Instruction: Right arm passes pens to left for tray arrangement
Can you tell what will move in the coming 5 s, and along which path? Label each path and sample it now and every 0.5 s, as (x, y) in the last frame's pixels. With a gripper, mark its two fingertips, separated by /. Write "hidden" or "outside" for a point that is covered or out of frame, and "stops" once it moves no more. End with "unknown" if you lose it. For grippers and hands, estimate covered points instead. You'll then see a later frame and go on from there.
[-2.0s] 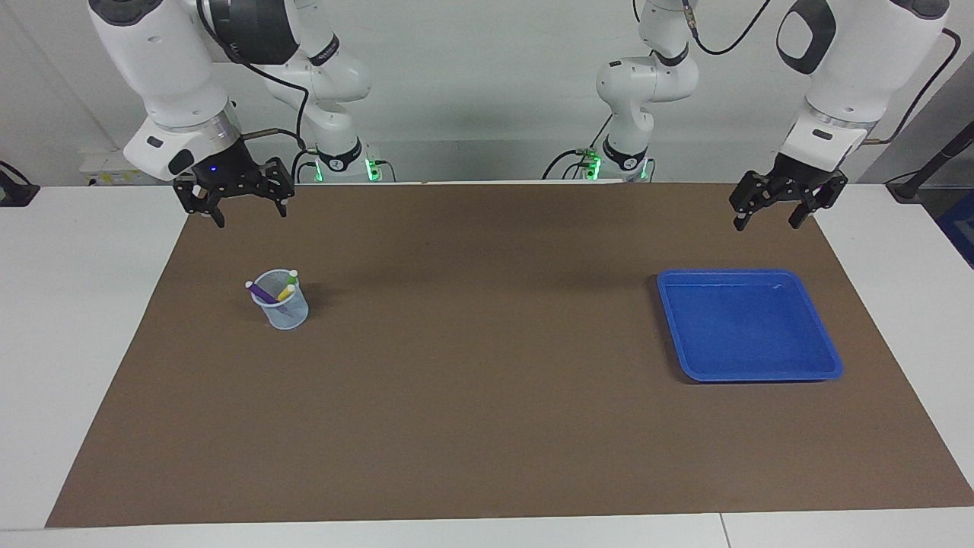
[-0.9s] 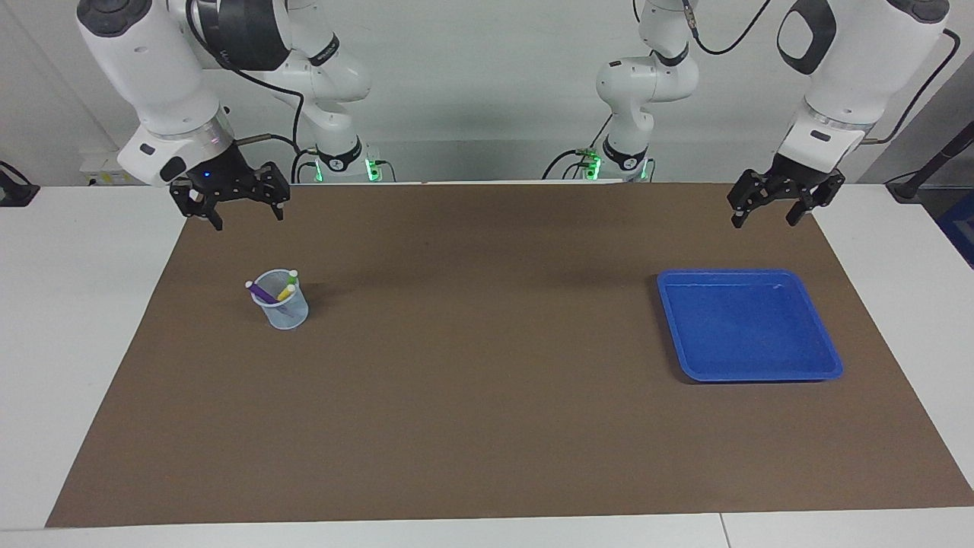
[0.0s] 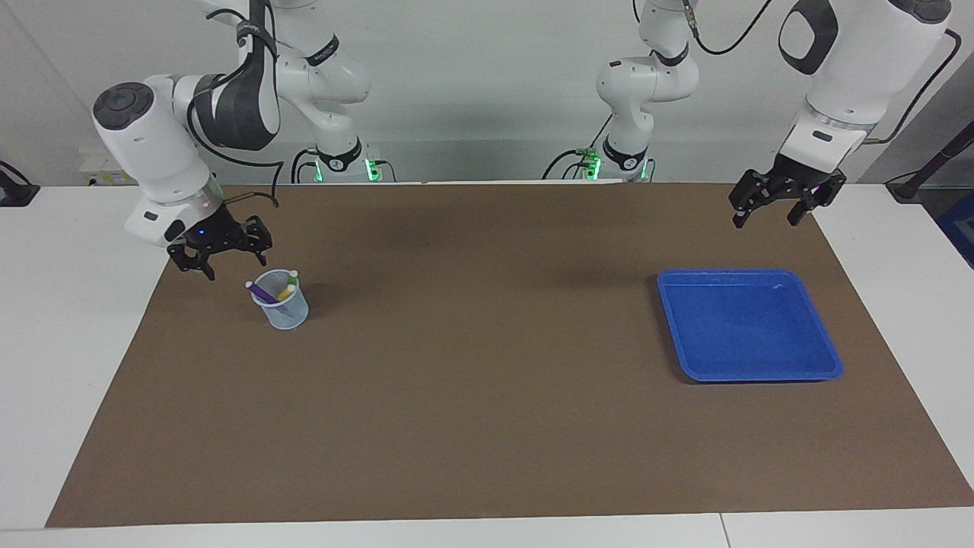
purple pen: (269, 300) (269, 300) (269, 300) (269, 300) (269, 301) (264, 285) (304, 268) (381, 270) (460, 271) (500, 271) (510, 271)
robot's left gripper: (741, 223)/(792, 221) (737, 223)/(788, 221) (739, 222)/(789, 219) (731, 219)/(780, 216) (725, 219)/(773, 216) (718, 216)/(765, 214) (672, 223)/(706, 219) (632, 235)/(640, 220) (591, 247)/(577, 227) (557, 241)/(541, 220) (530, 258)/(512, 238)
robot's right gripper: (214, 277)/(263, 263) (231, 294)/(267, 284) (239, 294)/(272, 285) (241, 293)/(262, 287) (249, 290)/(259, 287) (244, 270)/(254, 266) (281, 247)/(290, 244) (367, 249)/(376, 247) (449, 244)/(457, 244) (486, 246)/(492, 247) (492, 243)/(497, 245)

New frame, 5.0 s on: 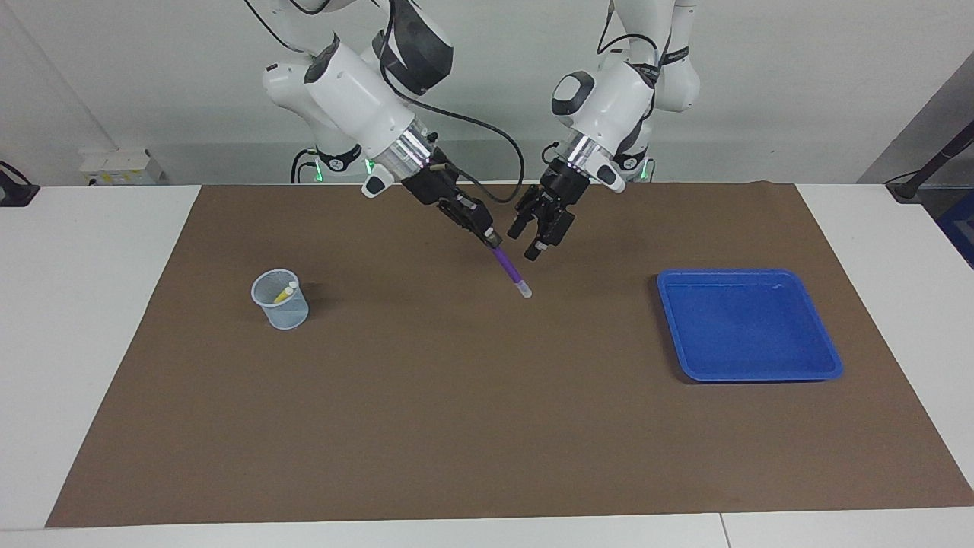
purple pen: (510, 271) (510, 271) (510, 271) (509, 270) (503, 268) (511, 268) (568, 271) (647, 268) (710, 282) (724, 301) (717, 320)
robot's left gripper: (530, 258)/(512, 238) (529, 271)/(506, 251) (516, 279)/(498, 262) (507, 277)/(502, 273) (503, 276)/(499, 272) (498, 276)/(496, 272) (568, 279)/(570, 276) (640, 276)/(646, 274) (718, 277)/(725, 277) (718, 304)/(726, 304) (710, 323)/(718, 322)
robot's right gripper: (492, 243)/(497, 245) (492, 243)/(497, 245) (492, 243)/(497, 245) (490, 245)/(495, 247) (487, 245)/(493, 247) (447, 247)/(476, 251) (367, 264)/(411, 258) (299, 284)/(338, 273) (278, 288)/(303, 283) (280, 291)/(304, 287) (281, 289)/(291, 288)

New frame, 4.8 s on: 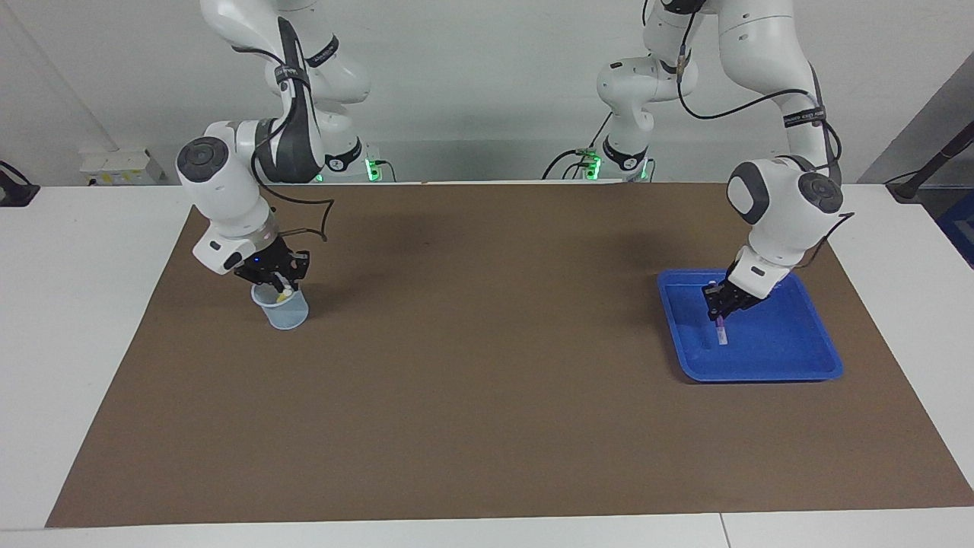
green pen: (285, 300) (287, 292) (284, 263) (323, 250) (407, 260) (460, 268) (495, 274) (525, 279) stops
robot's left gripper: (713, 318)/(721, 318) (710, 328)/(718, 328) (703, 328)/(722, 328) (697, 326)/(733, 325) (694, 321)/(724, 312) (663, 311)/(678, 291) (637, 302)/(627, 272) (594, 303)/(573, 272) (550, 290)/(530, 263) (533, 285)/(514, 259) (528, 285)/(513, 265)
robot's right gripper: (281, 290)/(296, 288) (279, 285)/(288, 283) (267, 257)/(277, 256) (311, 237)/(321, 235) (386, 248)/(394, 248) (460, 250)/(465, 251) (485, 252)/(489, 254) (504, 260)/(508, 263) stops

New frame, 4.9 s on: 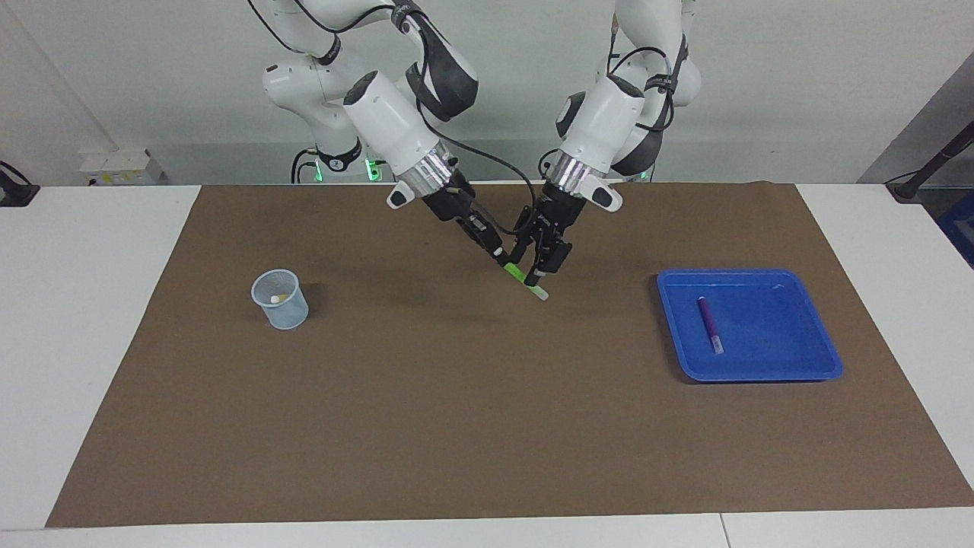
green pen: (524, 279) (524, 279) (524, 280) (523, 280) (520, 281) (531, 286) (560, 284) (613, 278) (689, 275) (732, 280) (744, 293)
robot's left gripper: (529, 285)/(513, 264) (527, 285)/(513, 267) (526, 286)/(516, 276) (523, 285)/(519, 280) (524, 288)/(520, 283) (529, 291)/(526, 286) (559, 294)/(561, 290) (610, 284)/(615, 280) (693, 279)/(700, 278) (734, 277)/(742, 277) (744, 296)/(752, 295)
robot's right gripper: (503, 261)/(506, 263) (502, 261)/(506, 264) (502, 262)/(505, 264) (501, 262)/(504, 265) (492, 261)/(501, 268) (447, 263)/(474, 269) (357, 278)/(400, 271) (293, 296)/(328, 284) (266, 302)/(290, 292) (265, 308)/(289, 298) (267, 306)/(278, 302)

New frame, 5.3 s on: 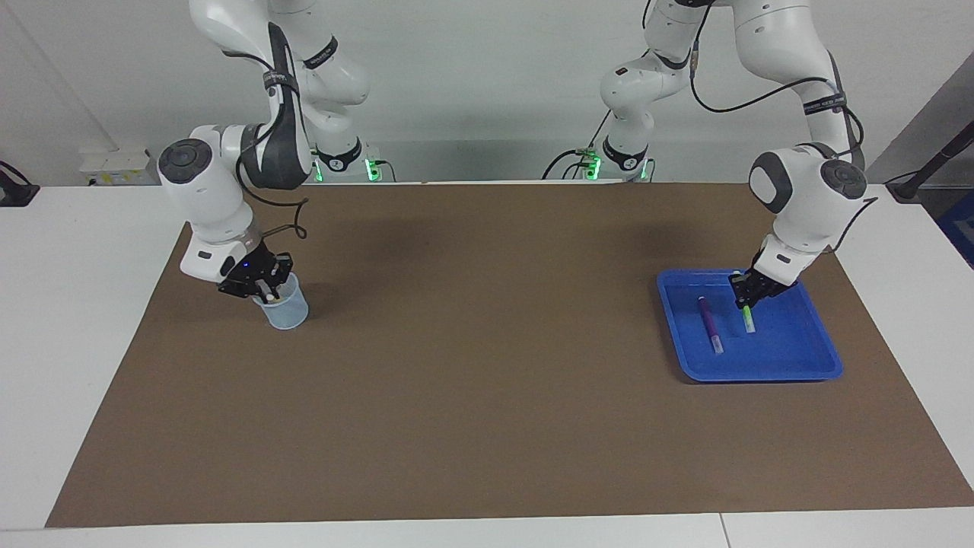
yellow pen: (283, 304) (282, 286) (336, 266) (429, 267) (496, 273) (520, 269) stops
robot's left gripper: (741, 307)/(749, 306) (733, 320)/(741, 319) (730, 321)/(750, 320) (722, 317)/(761, 315) (715, 316)/(751, 307) (667, 311)/(692, 291) (626, 314)/(627, 282) (564, 296)/(554, 264) (529, 284)/(515, 255) (521, 279)/(514, 266) (520, 277)/(518, 272)
robot's right gripper: (267, 300)/(276, 297) (260, 278)/(269, 274) (318, 264)/(328, 261) (407, 261)/(414, 261) (476, 263)/(481, 265) (499, 256)/(504, 257) stops

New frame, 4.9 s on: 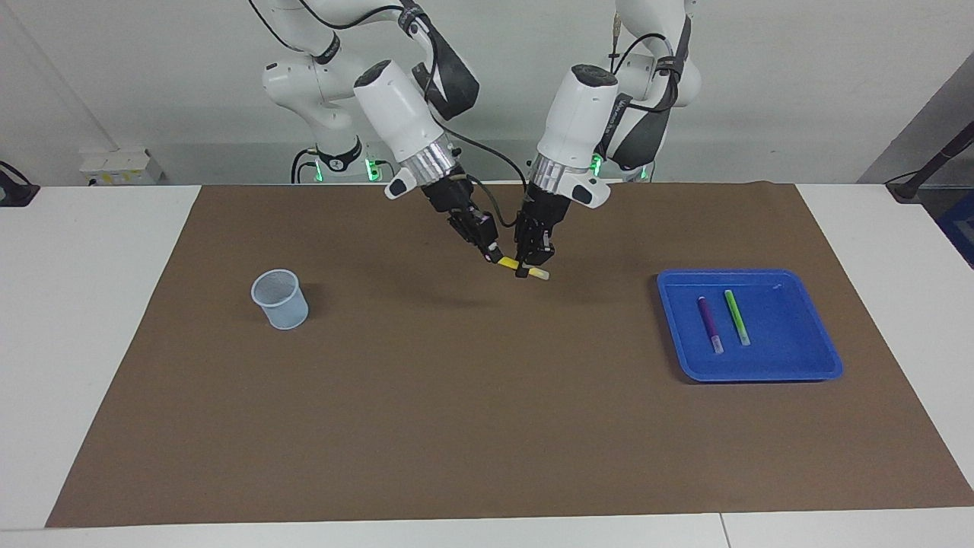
yellow pen: (521, 268) (527, 270) (575, 288) (641, 292) (721, 275) (753, 269) (762, 286) (761, 306) stops
robot's left gripper: (520, 277)/(518, 272) (526, 279)/(524, 274) (577, 299)/(575, 294) (641, 305)/(643, 300) (720, 283)/(725, 280) (751, 274)/(757, 273) (762, 292)/(768, 292) (757, 313)/(764, 312) (752, 314)/(771, 313) (748, 312)/(785, 311) (756, 305)/(796, 303)
robot's right gripper: (494, 260)/(498, 261) (484, 262)/(495, 264) (438, 262)/(471, 264) (387, 264)/(428, 262) (326, 263)/(372, 257) (278, 239)/(332, 235) (275, 266)/(328, 260) (275, 260)/(328, 253) (272, 258)/(325, 252) (267, 251)/(321, 245) (270, 235)/(324, 232)

